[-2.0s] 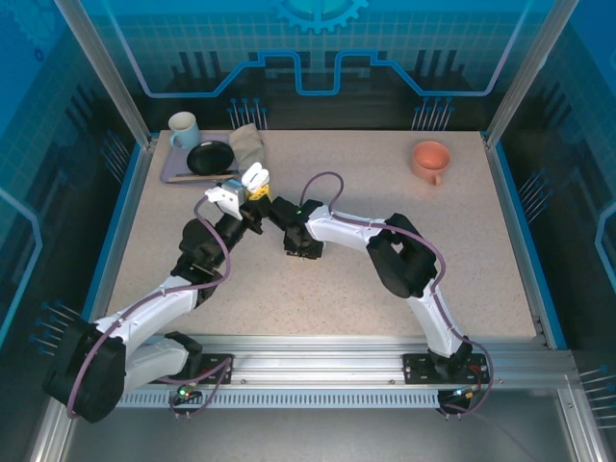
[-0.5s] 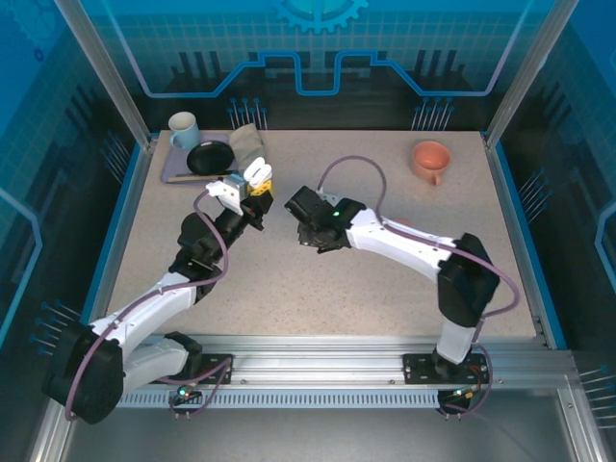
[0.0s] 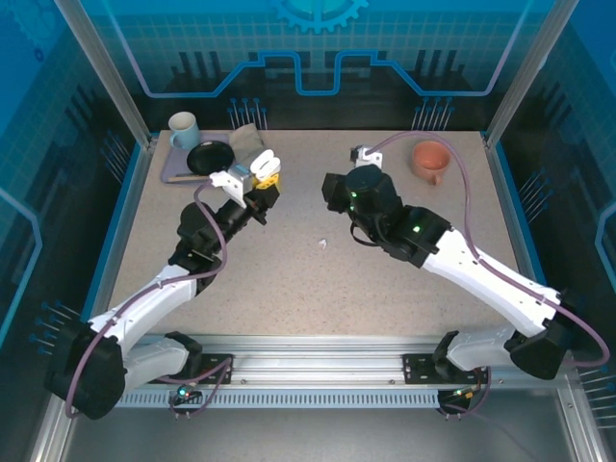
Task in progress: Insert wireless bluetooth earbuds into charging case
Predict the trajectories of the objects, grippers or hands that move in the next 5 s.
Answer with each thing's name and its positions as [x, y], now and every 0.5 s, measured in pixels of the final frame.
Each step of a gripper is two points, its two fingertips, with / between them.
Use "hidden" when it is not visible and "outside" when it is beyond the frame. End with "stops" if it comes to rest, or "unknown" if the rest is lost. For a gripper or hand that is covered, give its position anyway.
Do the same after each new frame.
white charging case: [266, 167] [288, 165] [301, 159] [306, 154] [307, 155] stops
robot's left gripper: [270, 168]/[276, 172] [292, 168]/[298, 172] [307, 160]/[313, 165] stops
robot's right gripper: [335, 174]/[343, 176] [321, 139]/[329, 140] [314, 135]/[320, 137] [307, 143]/[313, 144] [308, 147]/[314, 148] [311, 147]/[316, 149] [308, 150]/[314, 151] [308, 155]/[313, 155] [306, 157]/[315, 158] [305, 156]/[318, 157] [307, 151]/[322, 154]

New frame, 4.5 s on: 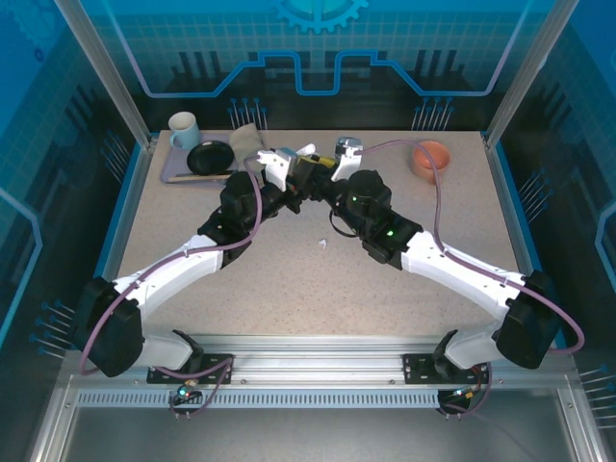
white charging case: [306, 158] [307, 160] [307, 162] [308, 164] [311, 178] [311, 180] [311, 181] [310, 184] [304, 185] [283, 183] [269, 186]
white earbud: hidden hidden hidden [303, 169] [306, 184] [306, 185] [305, 187] [304, 189] [299, 190] [278, 189] [264, 193]
robot's left gripper: [309, 163]/[315, 167] [309, 163]/[315, 167] [307, 158]/[313, 162] [310, 169]/[315, 174] [314, 183]/[319, 188] [314, 185]/[319, 190] [315, 186]/[320, 191] [315, 189]/[320, 194] [306, 189]/[311, 194] [284, 188]/[290, 193] [270, 190]/[276, 194]
robot's right gripper: [305, 156]/[318, 157] [307, 151]/[322, 154] [321, 145]/[336, 150] [333, 161]/[346, 168] [321, 182]/[321, 182] [314, 186]/[314, 186] [316, 185]/[316, 185] [316, 181]/[316, 181] [340, 177]/[343, 179] [342, 229]/[365, 235] [320, 234]/[341, 234]

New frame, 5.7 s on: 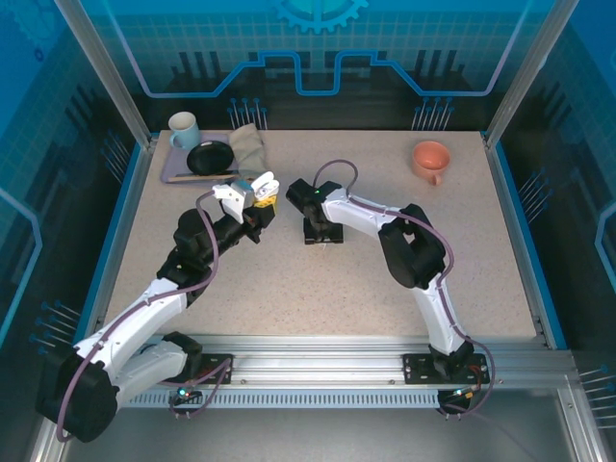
white charging case: [266, 186] [266, 186] [266, 186] [267, 186] [267, 186] [267, 186] [268, 185] [277, 182] [292, 177] [299, 178] [300, 179]
white earbud: [261, 193] [261, 193] [261, 193] [262, 193] [262, 193] [262, 193] [263, 192] [272, 188] [287, 182] [294, 183] [294, 184]
robot's left gripper: [267, 190]/[273, 194] [267, 190]/[273, 194] [267, 190]/[273, 194] [268, 190]/[274, 194] [268, 190]/[274, 194] [269, 190]/[274, 194] [269, 190]/[275, 194] [279, 186]/[284, 191] [296, 182]/[301, 187] [304, 183]/[308, 188] [305, 183]/[309, 189]
robot's right gripper: [319, 238]/[336, 238] [320, 239]/[335, 239] [321, 239]/[333, 239] [321, 239]/[331, 239] [324, 238]/[331, 238] [332, 240]/[339, 240] [341, 208]/[348, 209] [350, 165]/[359, 165] [326, 146]/[334, 145] [312, 152]/[320, 150] [310, 163]/[317, 161]

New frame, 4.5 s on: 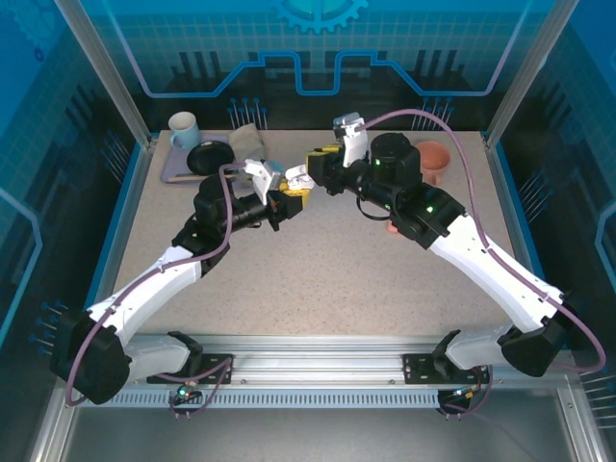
white charging case: [299, 178] [300, 179] [300, 179] [300, 179] [301, 179] [301, 177] [301, 176] [301, 174] [304, 180] [308, 192] [309, 199]
white earbud: [294, 183] [294, 184] [295, 184] [295, 184] [295, 183] [295, 182] [295, 181] [295, 179] [298, 185] [302, 195] hidden
white earbud: hidden hidden hidden hidden [308, 180] hidden hidden [308, 175] [312, 181] [315, 193] hidden
robot's left gripper: [304, 183]/[308, 188] [305, 183]/[309, 189] [305, 184]/[309, 189] [304, 185]/[308, 191] [306, 184]/[310, 190] [306, 183]/[310, 188] [306, 181]/[310, 186] [306, 179]/[310, 185] [307, 187]/[311, 192] [311, 197]/[315, 202] [310, 200]/[314, 205]
robot's right gripper: [312, 152]/[320, 150] [310, 163]/[317, 161] [309, 165]/[316, 162] [311, 168]/[317, 165] [314, 170]/[320, 167] [310, 174]/[319, 170] [309, 177]/[323, 170] [323, 167]/[344, 161] [321, 132]/[343, 132] [305, 168]/[319, 168] [338, 188]/[357, 188]

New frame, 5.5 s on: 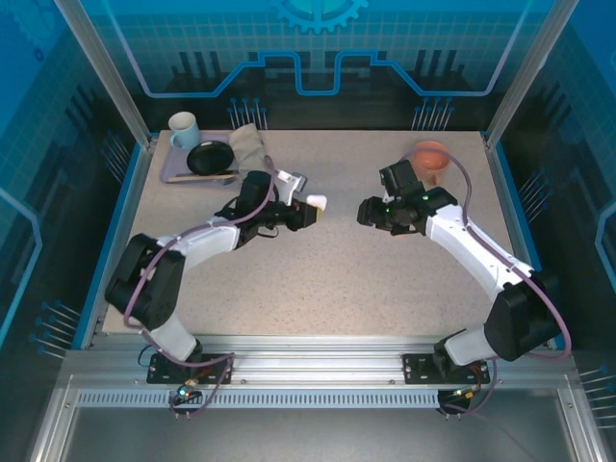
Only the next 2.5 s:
white charging case: [316, 203] [325, 219] [323, 227] stops
robot's left gripper: [317, 207]/[321, 209] [326, 229]/[330, 228] [318, 233]/[331, 229] [279, 217]/[306, 209] [224, 183]/[259, 186] [200, 208]/[235, 213]
robot's right gripper: [368, 215]/[386, 220] [371, 220]/[388, 226] [372, 218]/[390, 225] [376, 207]/[410, 220] [412, 195]/[450, 204] [422, 213]/[458, 219]

